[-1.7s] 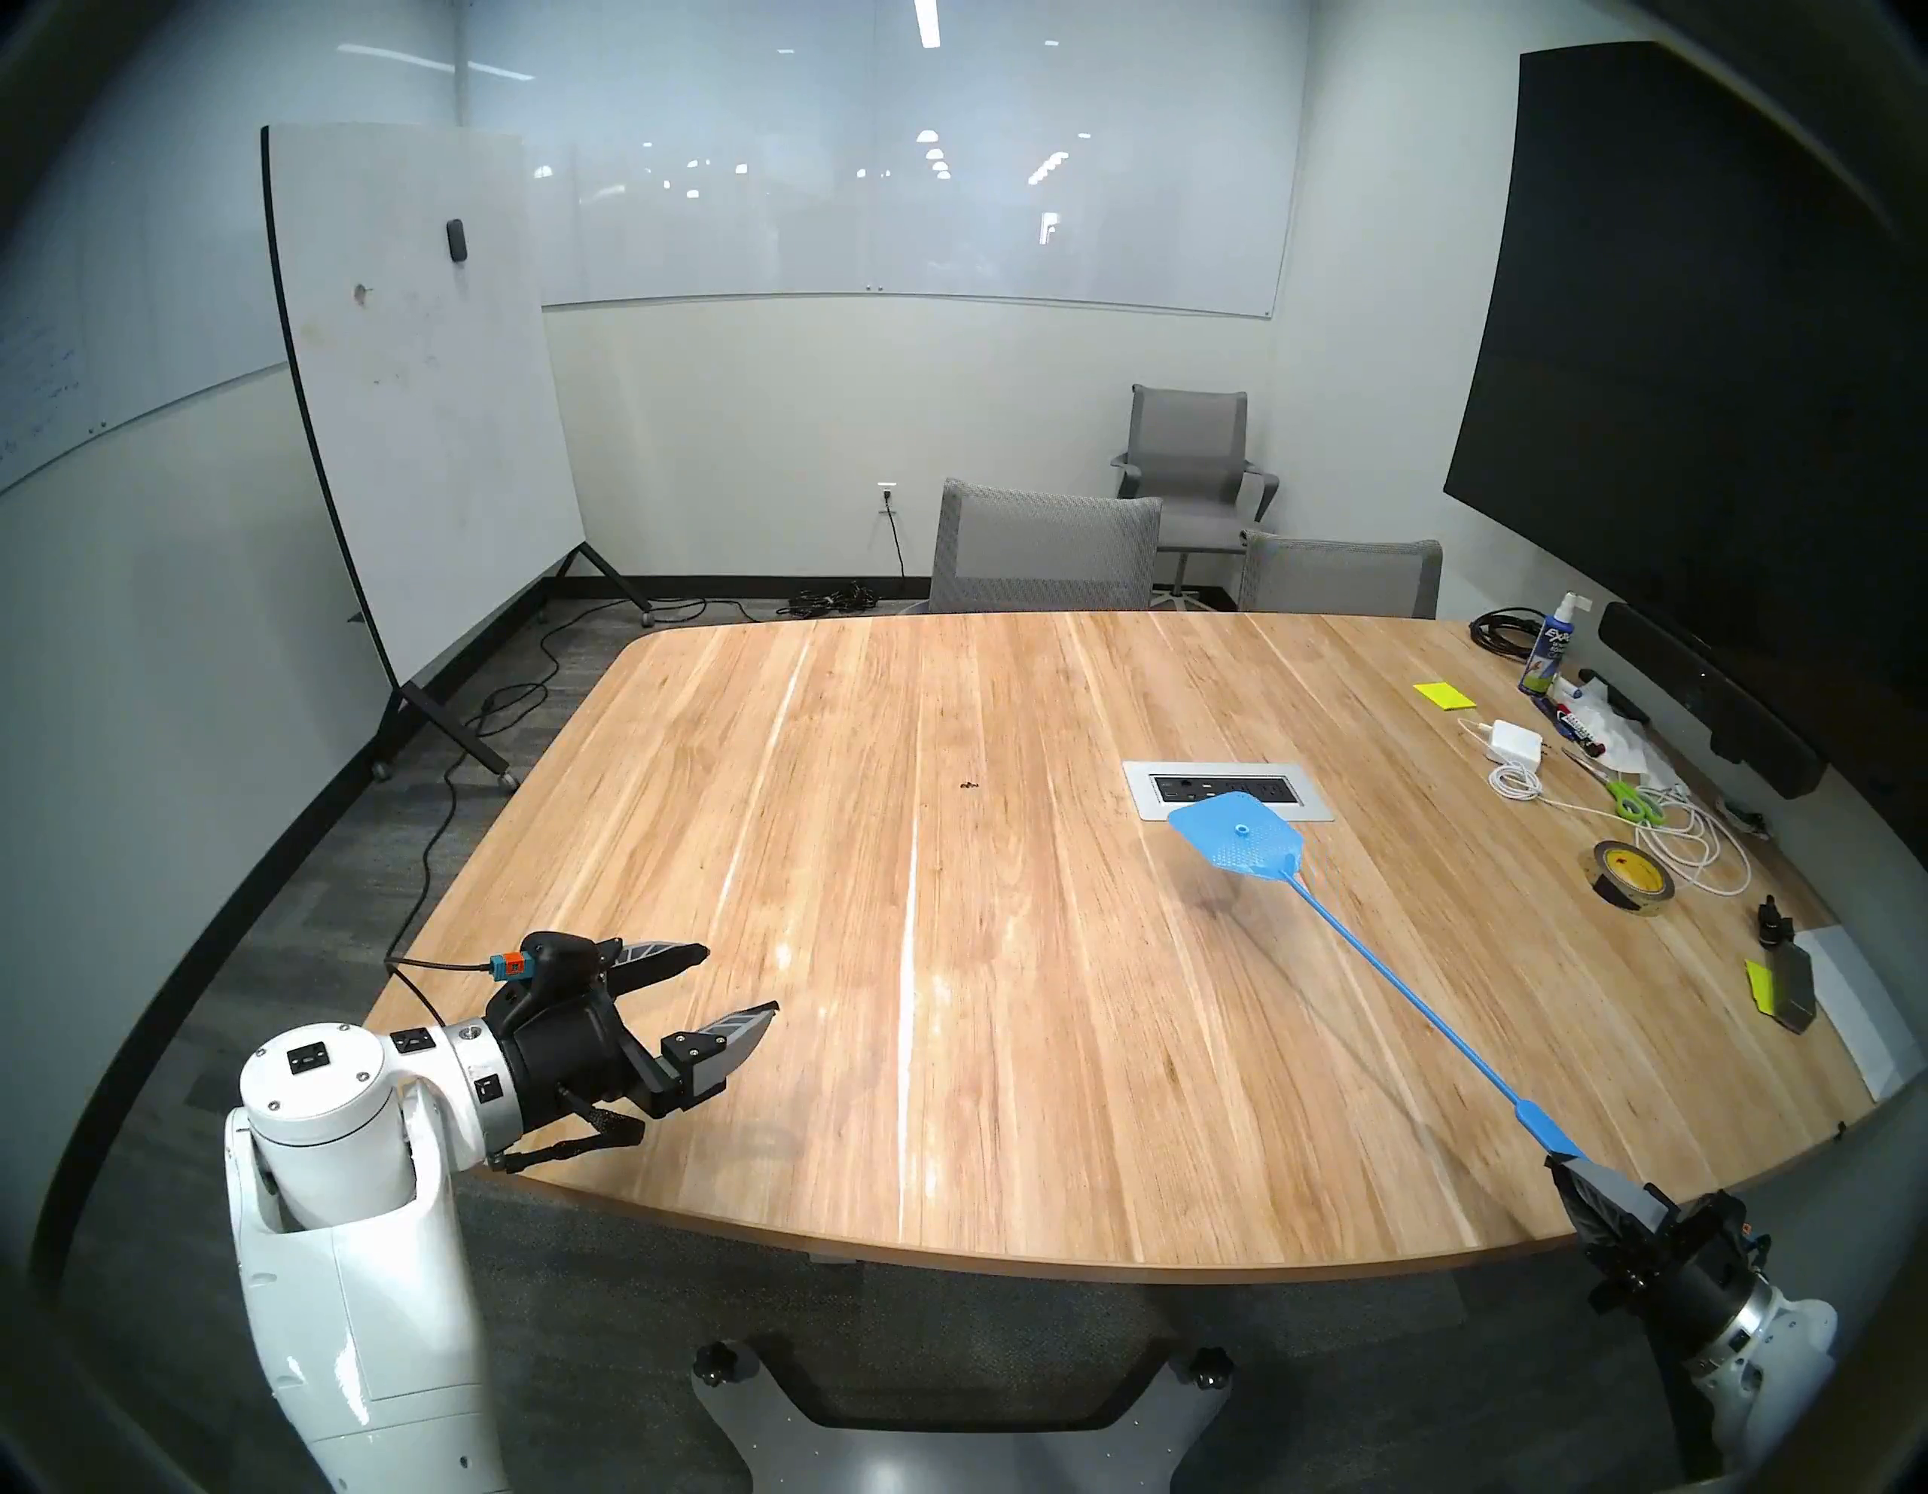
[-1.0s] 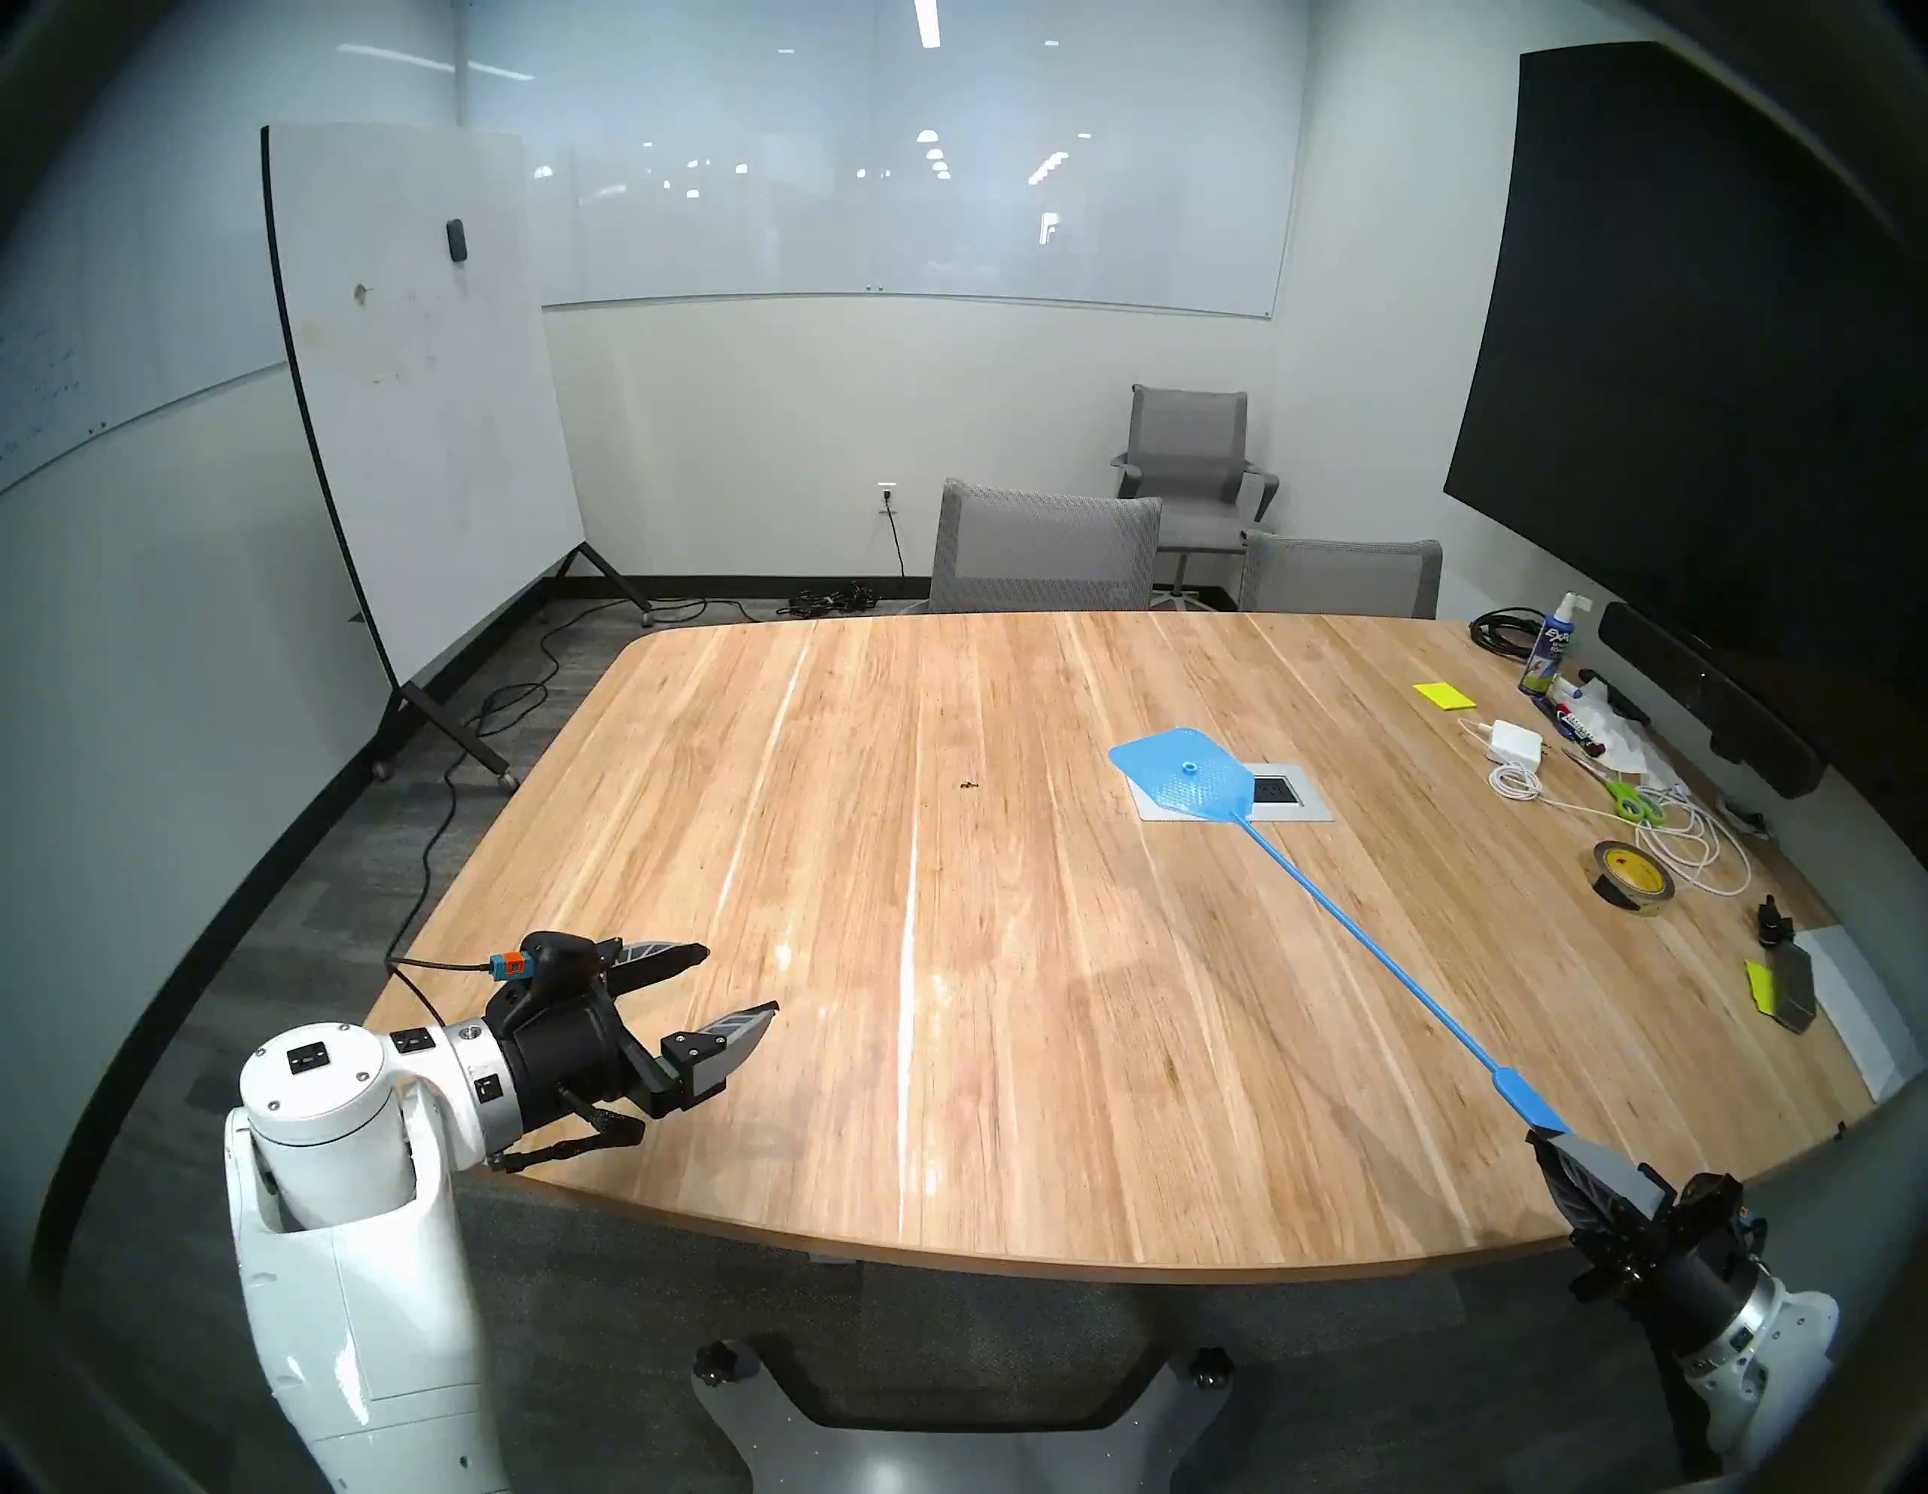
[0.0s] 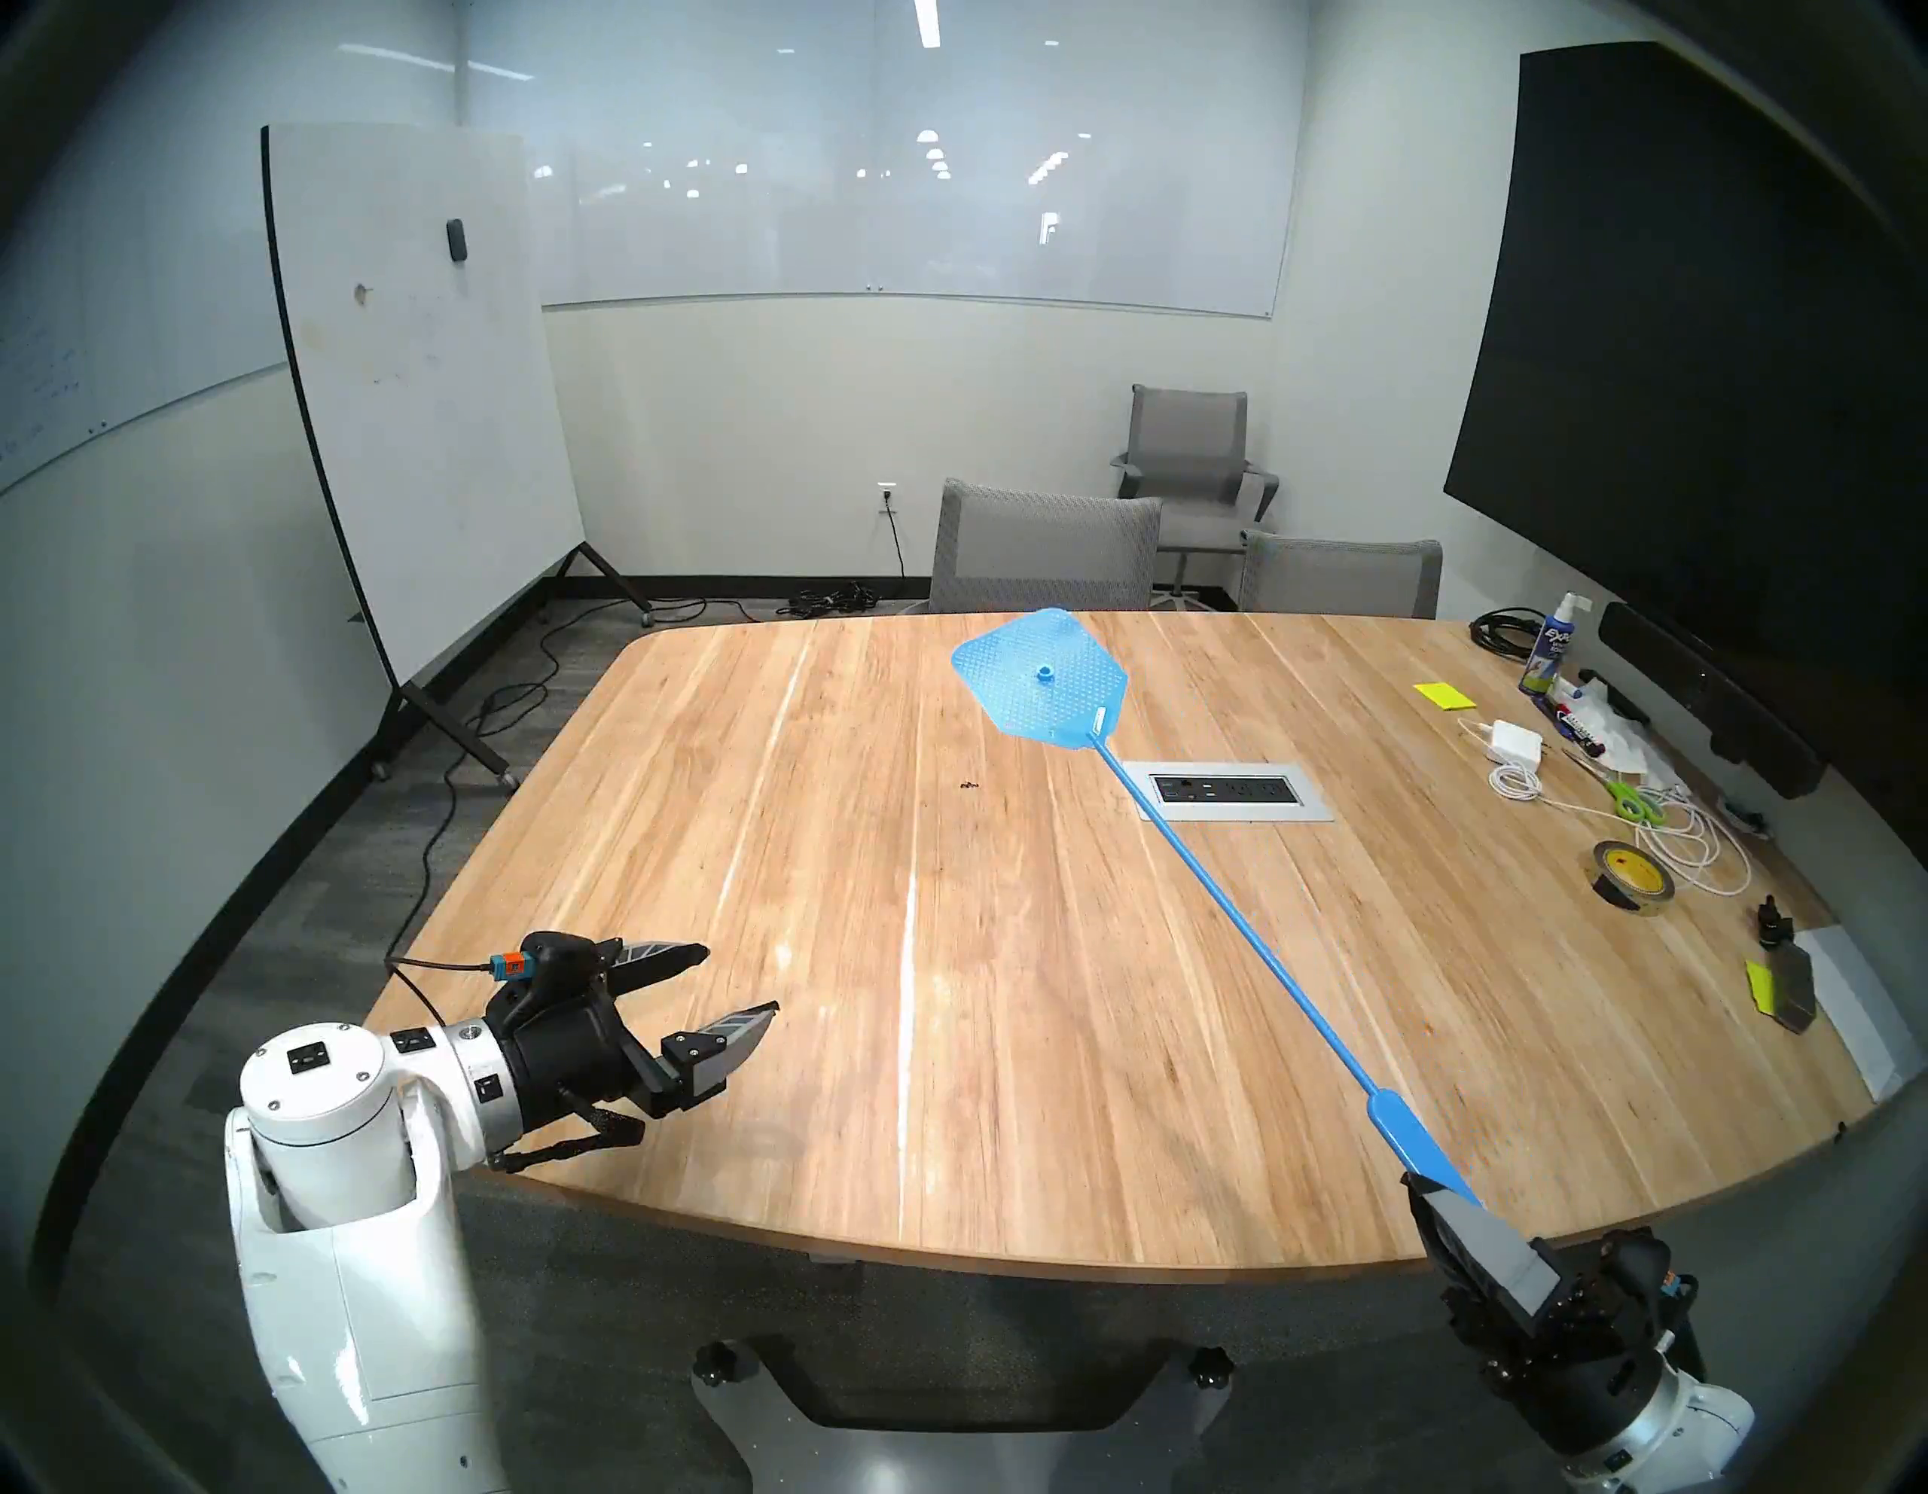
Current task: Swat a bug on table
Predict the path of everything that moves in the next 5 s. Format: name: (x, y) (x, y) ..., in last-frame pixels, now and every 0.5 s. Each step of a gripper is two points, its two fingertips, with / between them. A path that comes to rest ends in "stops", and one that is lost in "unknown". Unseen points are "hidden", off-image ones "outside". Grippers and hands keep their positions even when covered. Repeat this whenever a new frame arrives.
blue fly swatter: (1193, 864) (1162, 853) (1130, 842) (1113, 813) (1106, 773) (1106, 732) (1090, 705) (1057, 705) (1033, 791) (1009, 877) (1032, 806)
robot's right gripper: (1405, 1187)/(1413, 1186) (1361, 1132)/(1367, 1130) (1291, 1122)/(1296, 1119) (1264, 1078)/(1269, 1075) (1238, 1043)/(1243, 1039) (1248, 998)/(1254, 993) (1226, 965)/(1232, 960) (1179, 950)/(1184, 945) (1171, 927)/(1176, 922) (1097, 1034)/(1096, 1028) (1107, 952)/(1106, 946)

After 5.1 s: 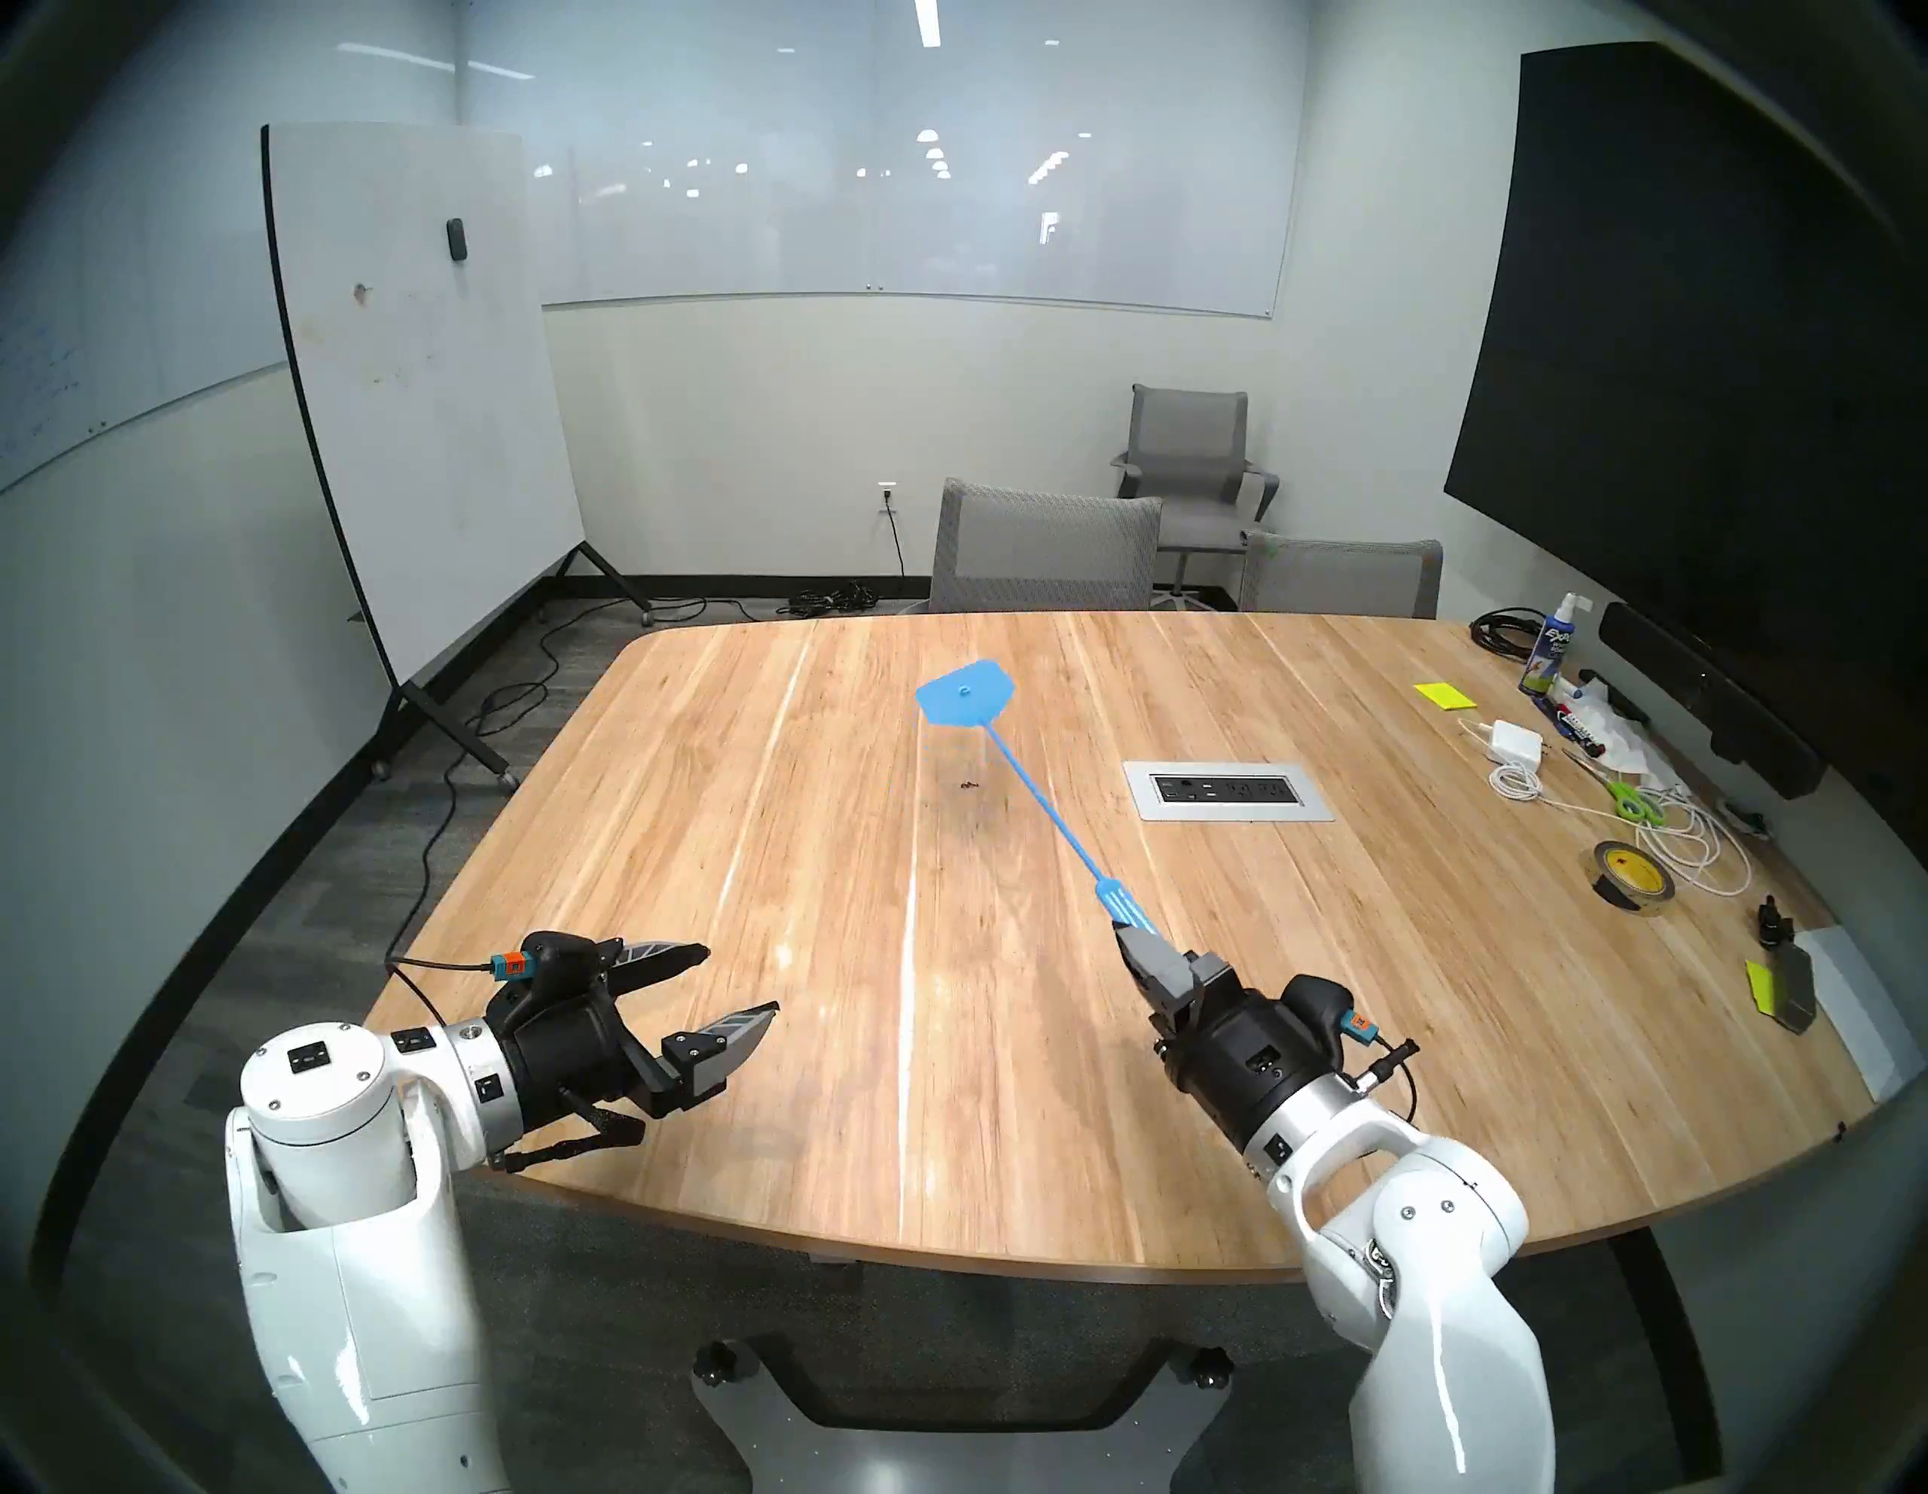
blue fly swatter: (1036, 792) (1104, 712) (1072, 764) (1018, 883) (1066, 764) (1124, 676) (1101, 698) (1035, 847) (1031, 838) (1072, 754) (1057, 766)
robot's right gripper: (1121, 927)/(1120, 921) (1217, 880)/(1219, 873) (1159, 937)/(1160, 930) (1082, 1048)/(1080, 1041) (1135, 906)/(1135, 899) (1229, 857)/(1233, 849) (1184, 892)/(1187, 885) (1088, 1021)/(1087, 1013) (1086, 957)/(1085, 948) (1150, 899)/(1150, 891) (1222, 862)/(1225, 854)

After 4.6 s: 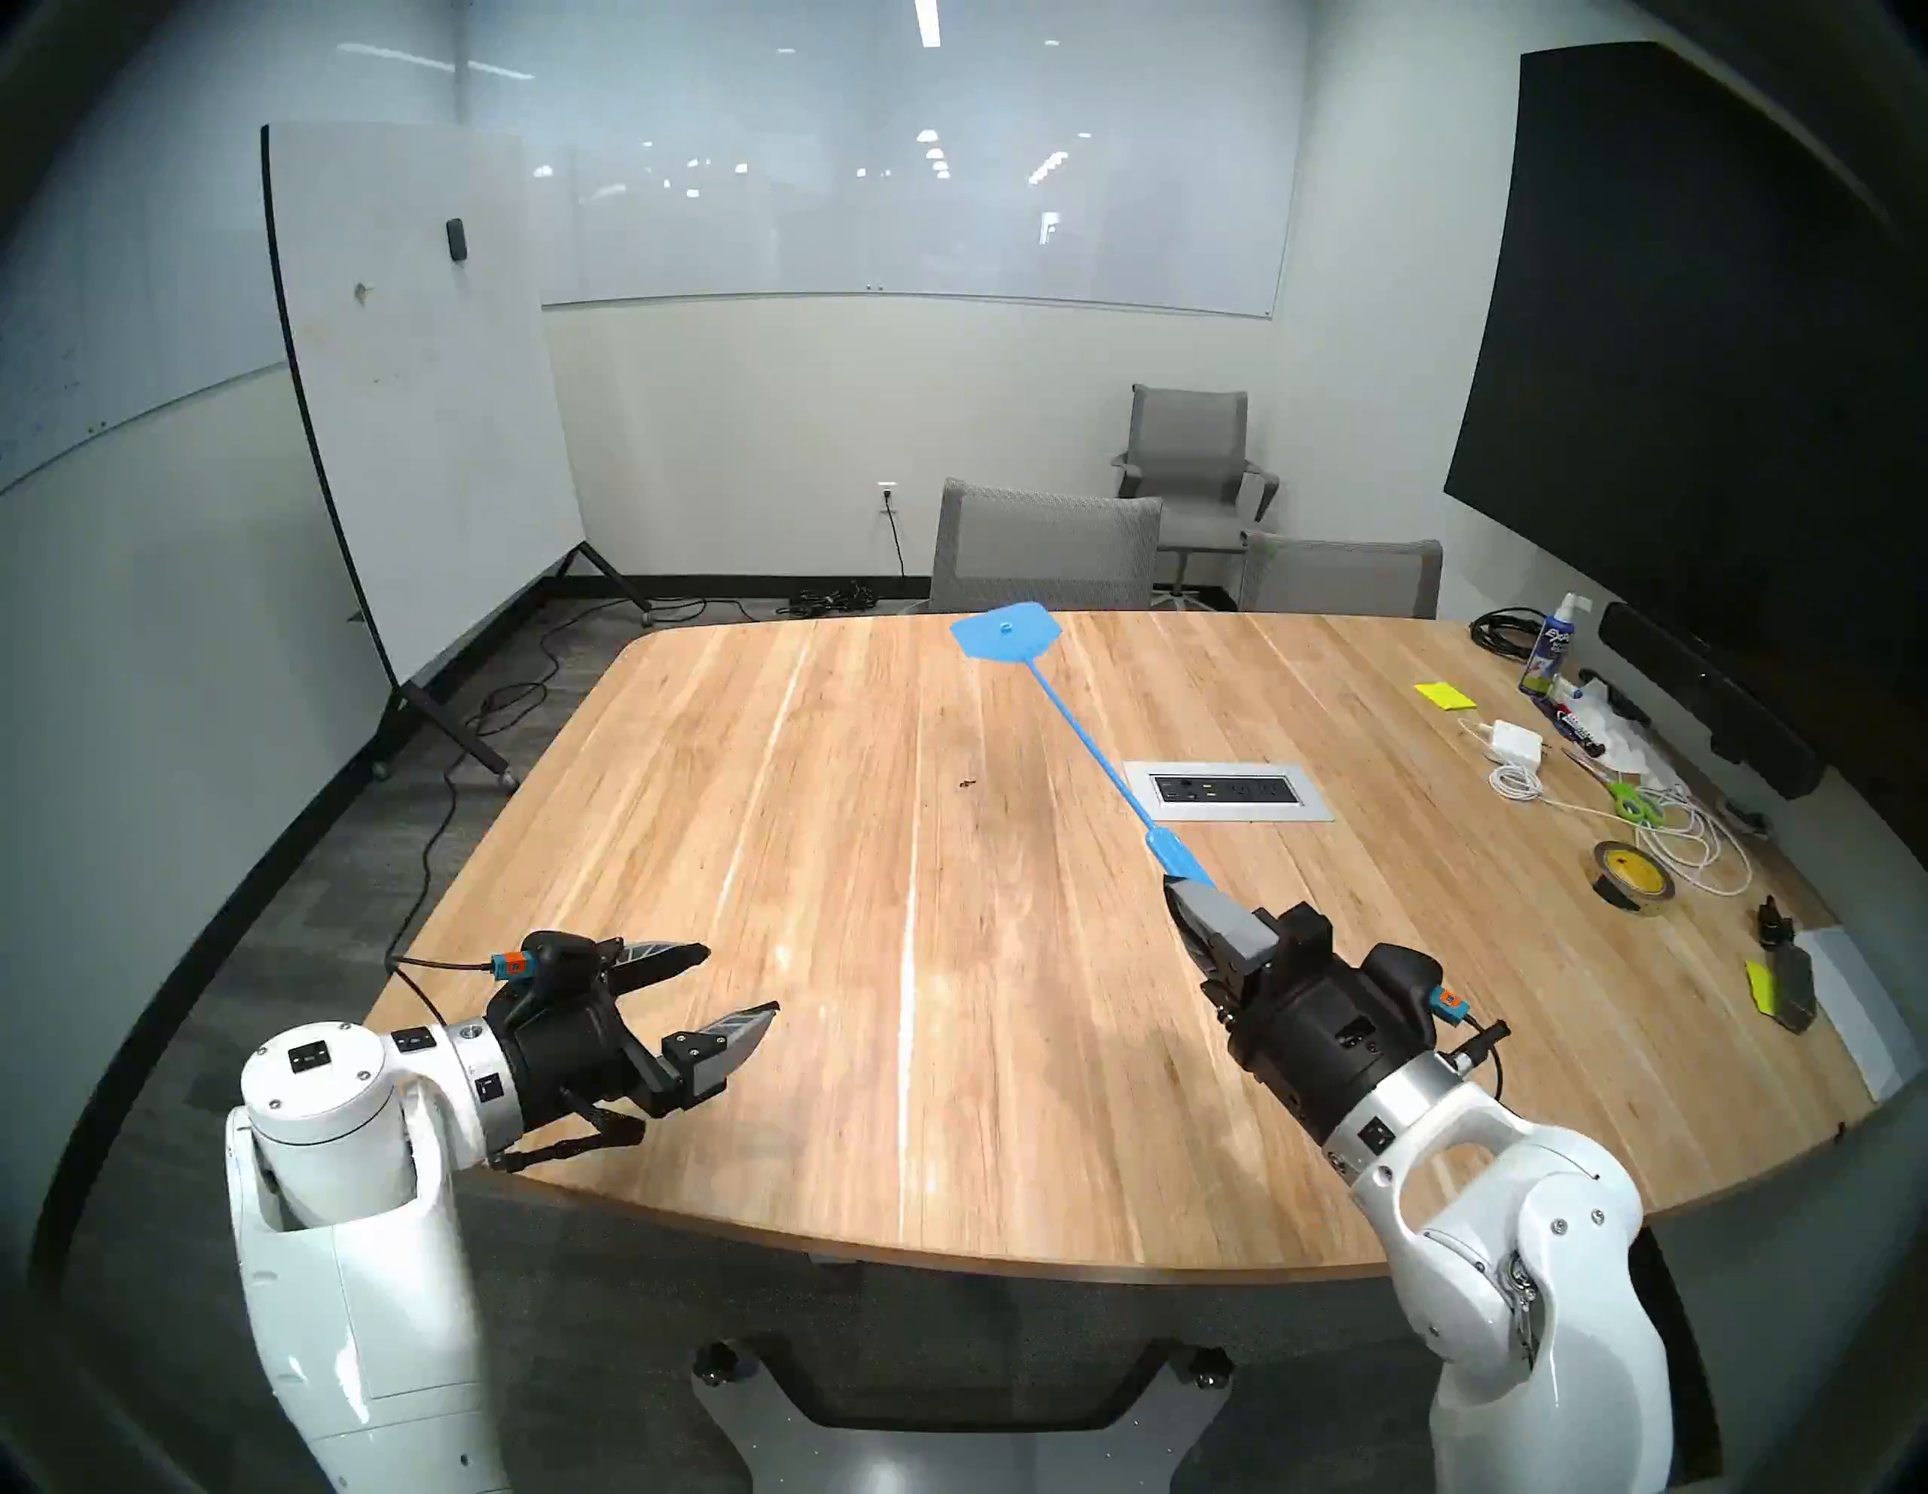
blue fly swatter: (1081, 735) (1051, 774) (1021, 813) (991, 852) (1027, 828) (1060, 767) (1095, 742) (1025, 866) (1015, 885) (1103, 807) (1225, 771)
robot's right gripper: (1169, 889)/(1170, 881) (1230, 858)/(1234, 850) (1144, 928)/(1146, 922) (1052, 983)/(1051, 976) (1071, 947)/(1070, 938) (1131, 900)/(1129, 893) (1184, 894)/(1183, 887) (1073, 1068)/(1071, 1061) (1058, 1026)/(1056, 1018) (1174, 936)/(1173, 929) (1316, 929)/(1317, 922)

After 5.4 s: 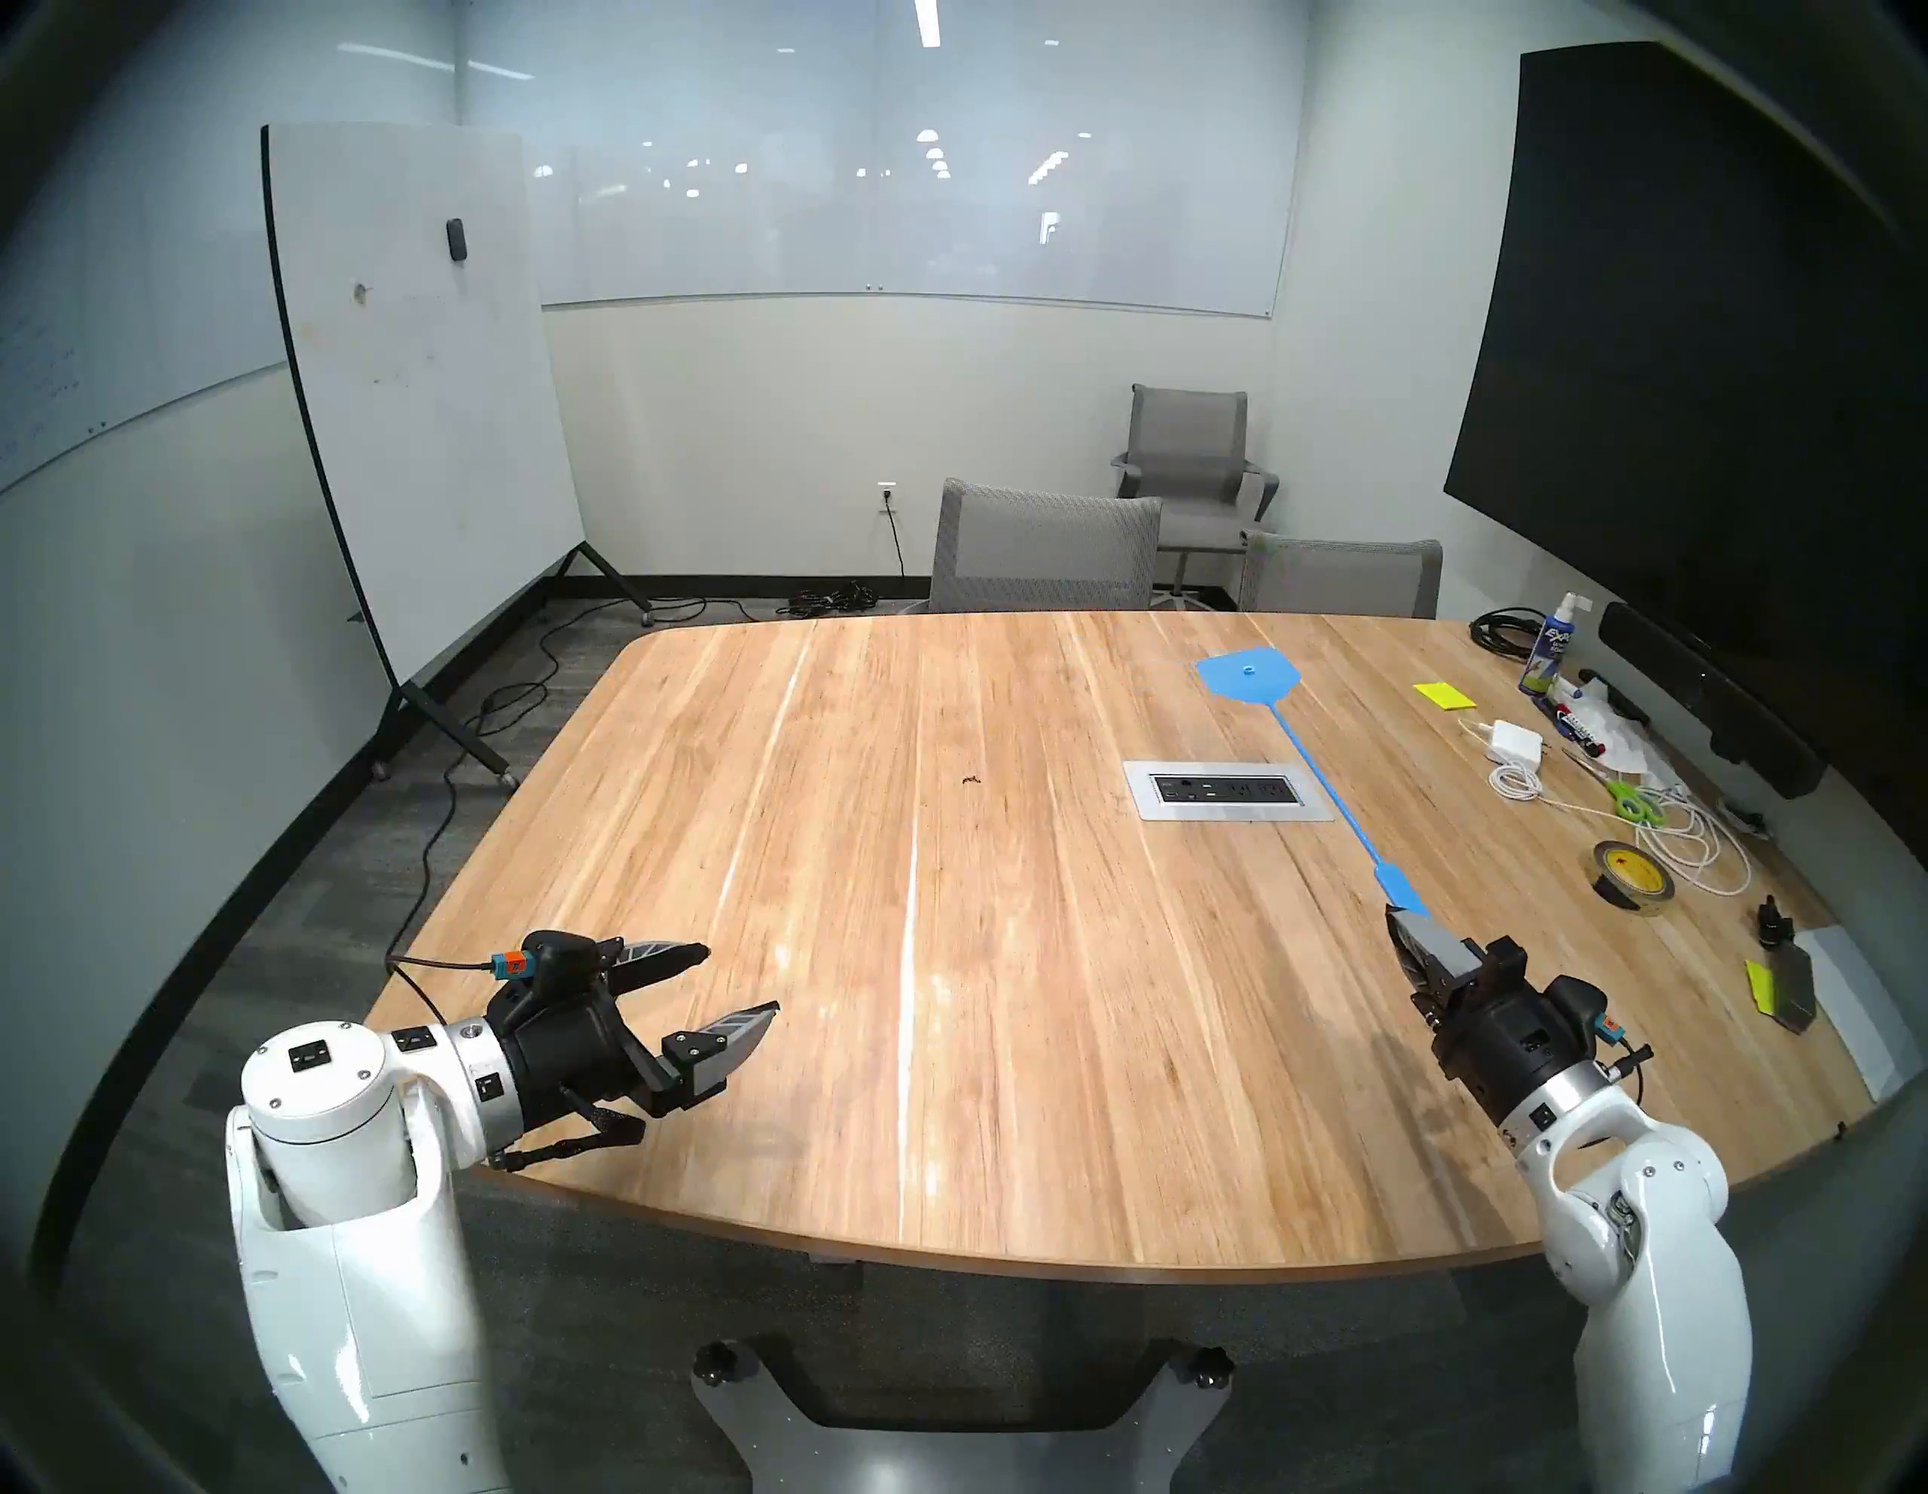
blue fly swatter: (1320, 774) (1350, 777) (1362, 782) (1362, 783) (1370, 793) (1386, 806) (1393, 802) (1402, 794) (1401, 797) (1392, 812) (1362, 868)
robot's right gripper: (1387, 915)/(1389, 909) (1423, 926)/(1425, 920) (1436, 931)/(1438, 925) (1435, 927)/(1437, 921) (1442, 930)/(1443, 925) (1448, 943)/(1449, 938) (1454, 935)/(1455, 930) (1463, 931)/(1465, 926) (1464, 930)/(1466, 925) (1465, 928)/(1466, 923) (1466, 940)/(1477, 889)

